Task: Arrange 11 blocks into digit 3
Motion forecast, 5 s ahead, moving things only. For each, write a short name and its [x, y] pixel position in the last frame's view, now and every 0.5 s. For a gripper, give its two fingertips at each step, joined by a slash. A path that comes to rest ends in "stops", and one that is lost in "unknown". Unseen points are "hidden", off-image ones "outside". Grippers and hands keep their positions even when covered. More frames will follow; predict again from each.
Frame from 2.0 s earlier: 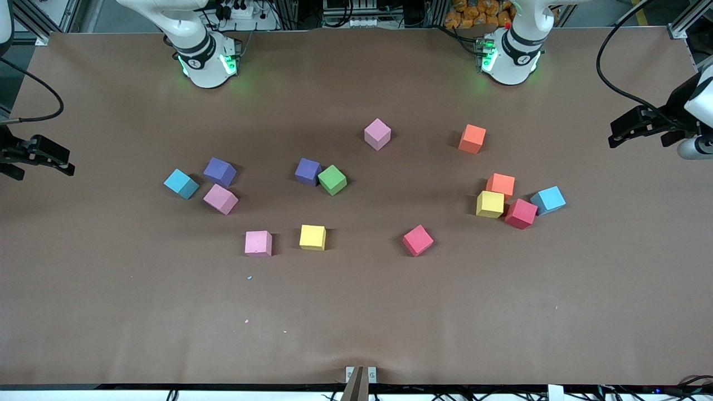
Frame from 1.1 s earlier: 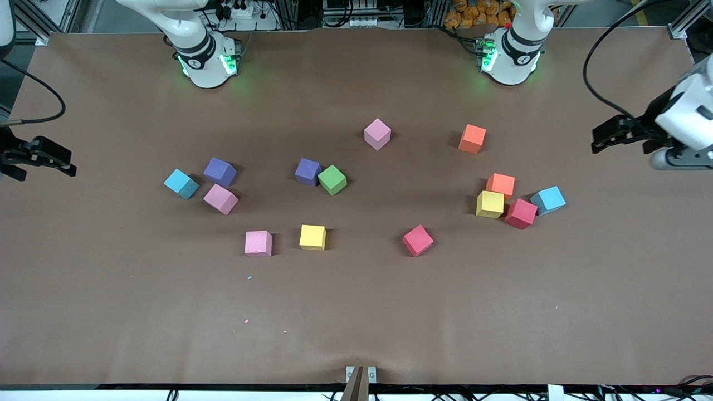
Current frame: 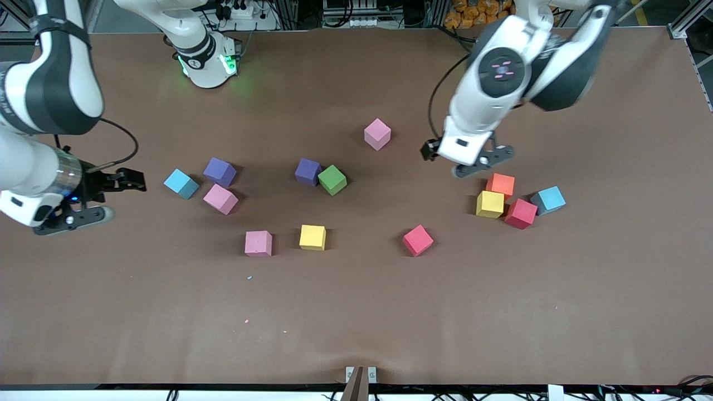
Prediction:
robot's left gripper: [434, 158]/[467, 145] [403, 156]/[429, 138] [386, 155]/[409, 137] [382, 152]/[404, 133] [371, 145]/[390, 126] [369, 142]/[388, 123] [368, 143]/[386, 124] [371, 142]/[384, 133] [369, 137]/[383, 132] [365, 131]/[380, 129] [362, 138]/[378, 137]
robot's right gripper: [106, 198]/[144, 188] [129, 206]/[165, 194] [151, 206]/[185, 194] [207, 208]/[236, 186] [252, 213]/[266, 182] [280, 205]/[286, 174] [293, 193]/[297, 165] [298, 184]/[305, 157] [303, 178]/[311, 153] [302, 180]/[311, 156] [302, 173]/[308, 158]

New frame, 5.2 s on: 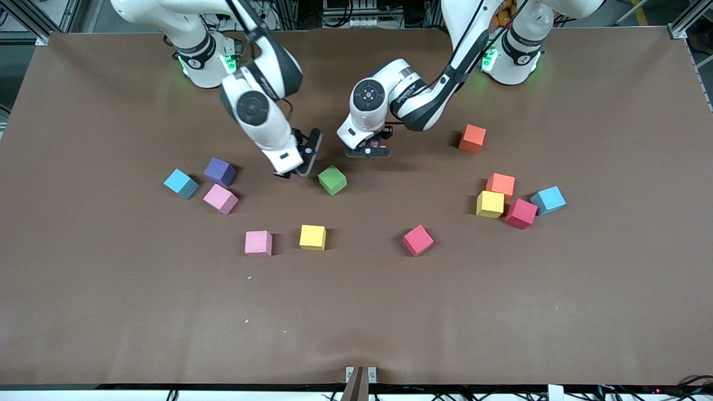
purple cube: [300, 165] [265, 180] [252, 188] [269, 178] [294, 163] [319, 148] [330, 143] [338, 141] [342, 140] stops
robot's left gripper: [360, 139]/[376, 139] [359, 140]/[374, 140] [352, 142]/[378, 143] [354, 140]/[383, 139] [392, 174]/[423, 167] [430, 221]/[461, 208] [430, 241]/[460, 228] [424, 250]/[452, 235] [417, 252]/[446, 239] [412, 249]/[440, 236] [411, 248]/[439, 235]
robot's right gripper: [292, 172]/[298, 156] [254, 188]/[260, 171] [241, 195]/[247, 178] [246, 195]/[252, 177] [274, 182]/[276, 165] [314, 156]/[313, 141] [327, 146]/[328, 132] [332, 148]/[333, 134] [337, 148]/[338, 134] [340, 148]/[340, 135] [343, 149]/[344, 135]

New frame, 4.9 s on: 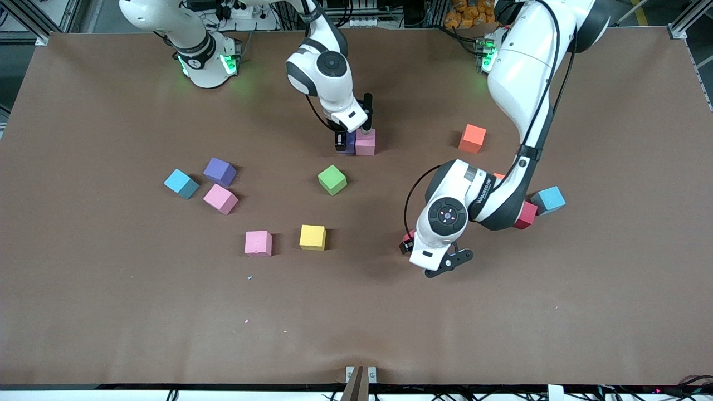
green cube: [332, 179] [332, 179] [332, 179] [332, 179] [332, 179] [332, 179] [332, 179] [332, 180] [329, 182] [321, 181] [316, 178]
red cube: [418, 241] [418, 241] [418, 241] [418, 241] [418, 241] [423, 228] [428, 208] [422, 189] [408, 170] [401, 158] [396, 151]
robot's left gripper: [411, 248]/[439, 235] [411, 248]/[438, 235] [410, 249]/[436, 237] [413, 249]/[431, 239] [413, 249]/[429, 240] [419, 247]/[433, 235] [430, 216]/[441, 200] [425, 199]/[431, 182] [408, 177]/[410, 160] [405, 166]/[404, 149] [399, 157]/[398, 141]
robot's right gripper: [342, 149]/[343, 136] [344, 149]/[344, 135] [342, 150]/[343, 126] [332, 152]/[336, 126] [325, 187]/[323, 160] [330, 191]/[321, 167] [333, 191]/[323, 167] [334, 192]/[325, 169] [334, 189]/[328, 175] [318, 191]/[316, 175] [313, 184]/[316, 168]

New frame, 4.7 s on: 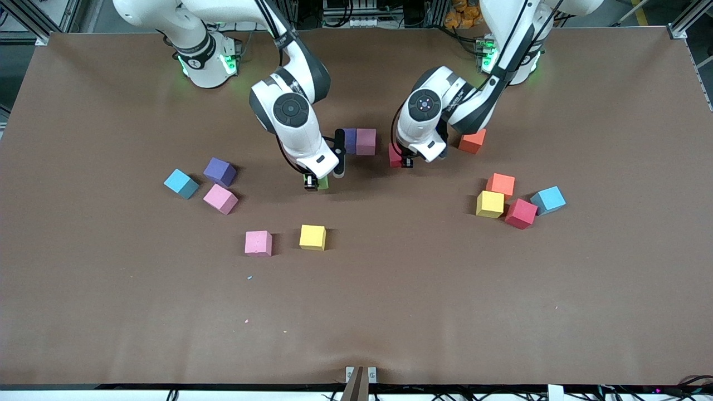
green cube: [317, 178] [315, 179] [303, 191] [299, 196] [308, 186] [313, 179] [321, 175] [329, 172] [338, 170] [343, 167] [344, 164]
red cube: [400, 155] [393, 148] [391, 145] stops
robot's left gripper: [404, 162]/[403, 146] [397, 155]/[397, 139] [393, 152]/[394, 136] [392, 150]/[393, 134] [391, 150]/[391, 134] [390, 150]/[391, 134] [390, 150]/[391, 133] [389, 154]/[390, 128] [395, 152]/[397, 125] [425, 167]/[429, 138] [465, 193]/[473, 163]
robot's right gripper: [315, 185]/[316, 169] [310, 185]/[316, 169] [300, 190]/[313, 179] [289, 197]/[306, 191] [305, 185]/[322, 184] [312, 178]/[329, 178] [313, 176]/[330, 177] [326, 170]/[343, 170] [332, 169]/[348, 169] [336, 164]/[352, 164] [336, 160]/[352, 161]

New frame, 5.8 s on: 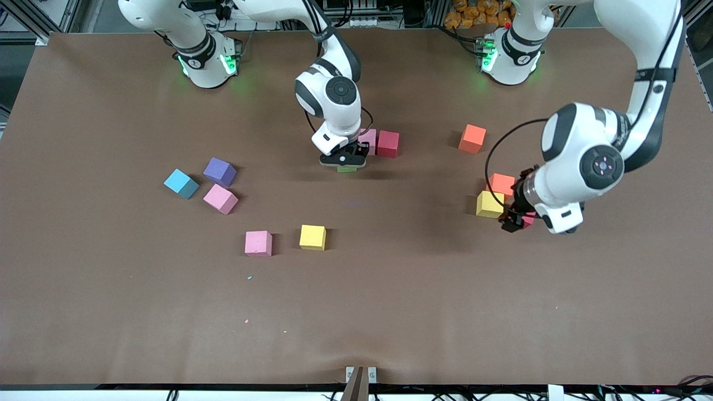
red cube: [520, 214] [520, 214] [520, 214] [520, 214] [520, 214] [520, 214] [520, 214] [520, 214] [522, 217] [528, 228] [530, 233]
robot's left gripper: [504, 222]/[514, 191] [526, 231]/[539, 202] [547, 232]/[558, 203] [535, 232]/[545, 203] [527, 230]/[536, 202] [522, 227]/[531, 199] [519, 226]/[529, 199] [517, 226]/[527, 200] [519, 226]/[526, 208] [528, 239]/[534, 221] [527, 246]/[534, 227]
robot's right gripper: [338, 160]/[354, 160] [338, 159]/[354, 160] [333, 153]/[360, 155] [328, 163]/[356, 165] [312, 184]/[342, 186] [282, 225]/[313, 228] [287, 244]/[317, 246] [292, 241]/[322, 244] [299, 239]/[328, 238] [300, 242]/[327, 240] [311, 243]/[331, 241]

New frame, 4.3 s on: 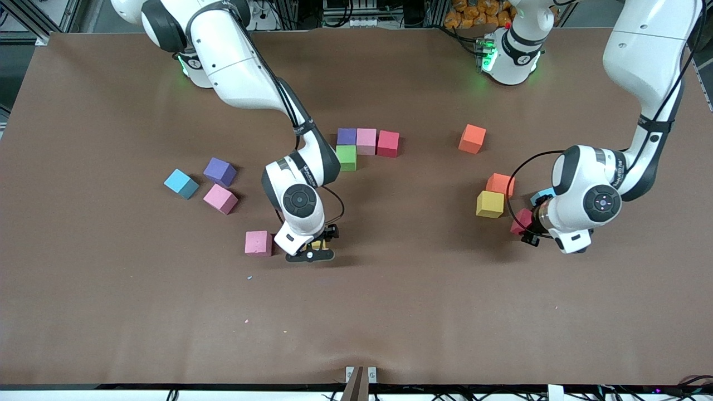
yellow cube: [313, 237] [318, 237] [335, 223] [352, 197] [347, 181] stops
red cube: [526, 224] [530, 233] stops
robot's left gripper: [524, 234]/[530, 217] [527, 246]/[534, 227] [531, 247]/[538, 228] [529, 249]/[538, 230] [531, 250]/[540, 231] [535, 251]/[544, 232] [536, 253]/[546, 234] [536, 252]/[545, 233] stops
robot's right gripper: [299, 241]/[327, 238] [306, 245]/[326, 243] [330, 224]/[349, 222] [339, 200]/[357, 198] [338, 186]/[356, 185] [339, 184]/[356, 183] [338, 184]/[356, 183] [338, 183]/[356, 183] [337, 182]/[355, 182] [330, 178]/[359, 179] [297, 200]/[328, 203]

